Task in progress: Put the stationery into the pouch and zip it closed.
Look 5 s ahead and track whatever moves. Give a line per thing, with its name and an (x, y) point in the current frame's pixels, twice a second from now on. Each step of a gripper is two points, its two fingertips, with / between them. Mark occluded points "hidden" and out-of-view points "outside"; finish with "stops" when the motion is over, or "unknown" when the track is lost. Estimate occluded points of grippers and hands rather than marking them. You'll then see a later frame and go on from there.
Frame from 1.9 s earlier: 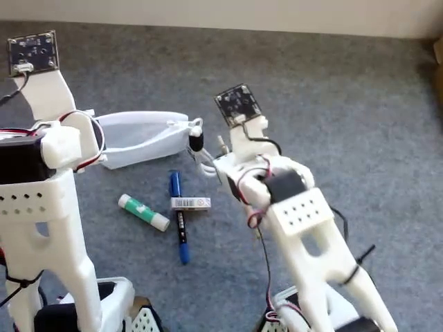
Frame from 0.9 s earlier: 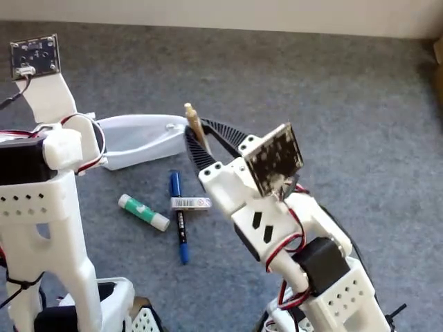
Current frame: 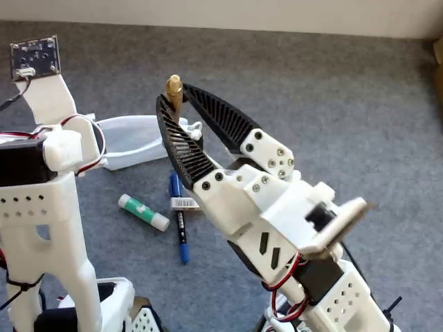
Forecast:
white mesh zipper pouch: (141, 141) (140, 142) (140, 142) (141, 140) (142, 138) (141, 139) (140, 140) (118, 145) (96, 147) (91, 146) (91, 146)
tan pen: (177, 118) (154, 112) (141, 112) (148, 124) (153, 133) (154, 132) hidden (121, 149) (103, 149) (98, 149) (98, 149)
left gripper: (93, 155)/(98, 148) (93, 156)/(97, 149) (94, 157)/(99, 150) (97, 157)/(101, 150) (97, 156)/(101, 149) (95, 156)/(99, 149) (94, 156)/(98, 149) (75, 163)/(78, 156) (57, 169)/(58, 162) (53, 170)/(55, 163) (53, 170)/(55, 163)
right gripper: (161, 96)/(183, 84) (133, 87)/(151, 78) (120, 88)/(135, 80) (131, 103)/(149, 94) (142, 114)/(171, 97) (152, 103)/(189, 80) (160, 89)/(200, 66) (177, 86)/(217, 71) (189, 113)/(227, 100) (191, 163)/(224, 148) (171, 193)/(199, 176)

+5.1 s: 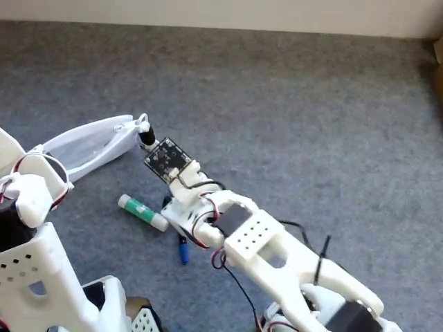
white mesh zipper pouch: (91, 146) (91, 146) (91, 146) (91, 146) (91, 146) (91, 146) (91, 147) (91, 147) (91, 147) (98, 146) (135, 142)
tan pen: (98, 149) (98, 149) (98, 149) (98, 149) (98, 149) (98, 149) (98, 149) (98, 149) (98, 149) (105, 148) (140, 147)
blue marker: (179, 217) (179, 217) (185, 216) (193, 212) (201, 207) stops
left gripper: (53, 170)/(55, 163) (53, 170)/(55, 163) (53, 170)/(55, 163) (53, 170)/(55, 163) (53, 170)/(55, 163) (53, 171)/(55, 164) (53, 171)/(55, 164) (53, 171)/(55, 164) (53, 172)/(55, 165) (61, 169)/(62, 162) (97, 158)/(99, 152)
right gripper: (167, 199)/(195, 181) (176, 211)/(197, 193) (181, 214)/(201, 195) (192, 209)/(210, 193) (203, 202)/(224, 188) (210, 198)/(231, 186) (217, 194)/(238, 183) (216, 196)/(235, 186) (220, 192)/(232, 186) (220, 182)/(233, 177) (217, 173)/(231, 168)

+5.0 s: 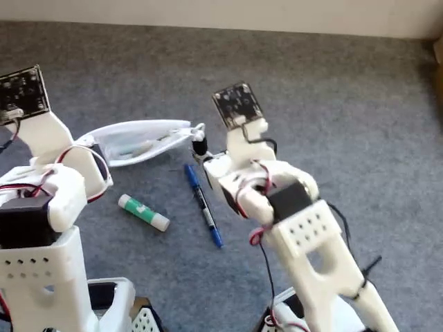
white mesh zipper pouch: (138, 142) (143, 142) (144, 143) (144, 143) (144, 143) (144, 143) (145, 144) (145, 145) (142, 144) (106, 143) (83, 150)
tan pen: (143, 147) (149, 148) (150, 149) hidden hidden hidden hidden hidden (152, 150) (121, 146) (98, 152)
white eraser with barcode: hidden (219, 160) (201, 157) (173, 143) (160, 132) (156, 125) (152, 128) (145, 143) (133, 156) (97, 156) (78, 165)
left gripper: (99, 158)/(101, 151) (105, 158)/(107, 151) (106, 158)/(108, 151) (106, 158)/(108, 151) (106, 158)/(108, 151) (106, 158)/(108, 151) (107, 158)/(109, 151) (108, 158)/(110, 151) (104, 158)/(106, 151) (70, 164)/(72, 157) (53, 177)/(55, 170)
right gripper: (217, 173)/(230, 167) (204, 154)/(221, 147) (184, 150)/(202, 141) (157, 133)/(173, 124) (145, 122)/(160, 112) (141, 116)/(155, 106) (137, 120)/(152, 108) (144, 135)/(159, 120) (163, 146)/(180, 129) (187, 153)/(204, 140) (188, 155)/(205, 144)

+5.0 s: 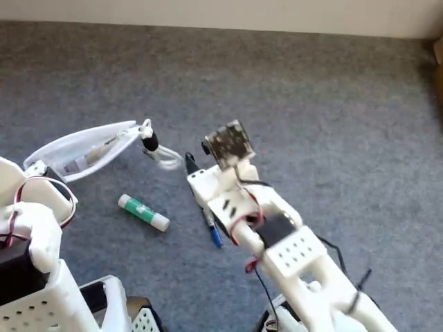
white mesh zipper pouch: (83, 150) (84, 153) (84, 153) (84, 153) (84, 153) (84, 153) (84, 153) (84, 153) (95, 152) (111, 150) (123, 148)
tan pen: (98, 152) (99, 156) (99, 156) (99, 156) (99, 156) (99, 156) (99, 156) (99, 156) (109, 154) (126, 151) (140, 147)
white eraser with barcode: (78, 165) (80, 169) (80, 169) (80, 169) (80, 169) (80, 169) (80, 169) (80, 169) (89, 166) (104, 161) (119, 155)
blue marker: (204, 205) (204, 205) (204, 205) (206, 206) (215, 209) (228, 210) (233, 215) (235, 216) (236, 210) (236, 197) (238, 166)
left gripper: (53, 177)/(55, 170) (55, 177)/(57, 170) (55, 177)/(57, 170) (55, 177)/(57, 170) (55, 177)/(57, 170) (55, 177)/(57, 170) (55, 177)/(57, 170) (55, 177)/(57, 170) (64, 175)/(66, 168) (78, 172)/(81, 165) (90, 169)/(92, 162)
right gripper: (188, 154)/(205, 142) (188, 173)/(209, 164) (193, 187)/(211, 177) (196, 190)/(213, 181) (202, 192)/(217, 184) (214, 193)/(228, 185) (220, 196)/(233, 188) (222, 196)/(232, 190) (224, 189)/(233, 185) (226, 174)/(236, 170) (234, 136)/(245, 134)

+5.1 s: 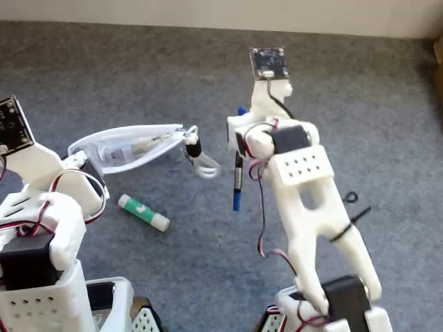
tan pen: (143, 146) (145, 149) (146, 153) stops
white eraser with barcode: (122, 154) (123, 157) (124, 161) stops
blue marker: (239, 160) (243, 145) (224, 143) (204, 147) (185, 149) (167, 148) (152, 152) (140, 158) stops
right gripper: (235, 129)/(246, 127) (246, 111)/(264, 112) (230, 115)/(250, 116) (212, 131)/(228, 123) (194, 139)/(207, 128) (178, 134)/(192, 122) (169, 134)/(187, 118) (167, 134)/(188, 115) (161, 140)/(170, 133) (152, 156)/(157, 153) (152, 144)/(157, 142)

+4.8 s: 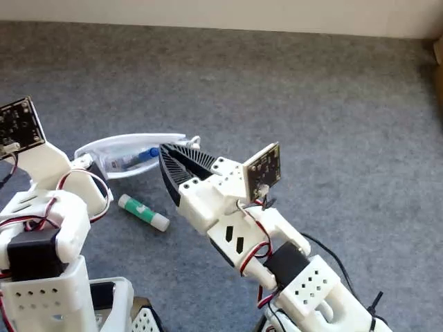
white mesh zipper pouch: (129, 155) (129, 155) (136, 159) (140, 161) (132, 163) (100, 159) (67, 147) stops
tan pen: (146, 156) hidden hidden (149, 163) (141, 165) (111, 163) (80, 156) stops
white eraser with barcode: (124, 164) (124, 164) (124, 165) (125, 165) (120, 165) (113, 165) hidden hidden hidden hidden hidden
blue marker: (138, 159) (138, 159) (144, 161) (149, 160) (144, 162) (110, 160) (77, 150) stops
green and white glue stick: (144, 212) (144, 212) (144, 212) (144, 212) (144, 212) (144, 212) (144, 212) (144, 212) (144, 212) (144, 213) (153, 215)
left gripper: (98, 169)/(100, 163) (98, 169)/(100, 163) (102, 171)/(105, 164) (105, 171)/(108, 164) (96, 170)/(99, 163) (65, 171)/(67, 164) (37, 174)/(38, 167) stops
right gripper: (160, 147)/(164, 145) (141, 140)/(146, 137) (157, 150)/(161, 147) (168, 157)/(172, 153) (172, 167)/(176, 163) (170, 190)/(178, 182) (164, 208)/(177, 194) (157, 215)/(170, 199) (151, 221)/(163, 204) (147, 224)/(157, 209) (156, 224)/(163, 213)

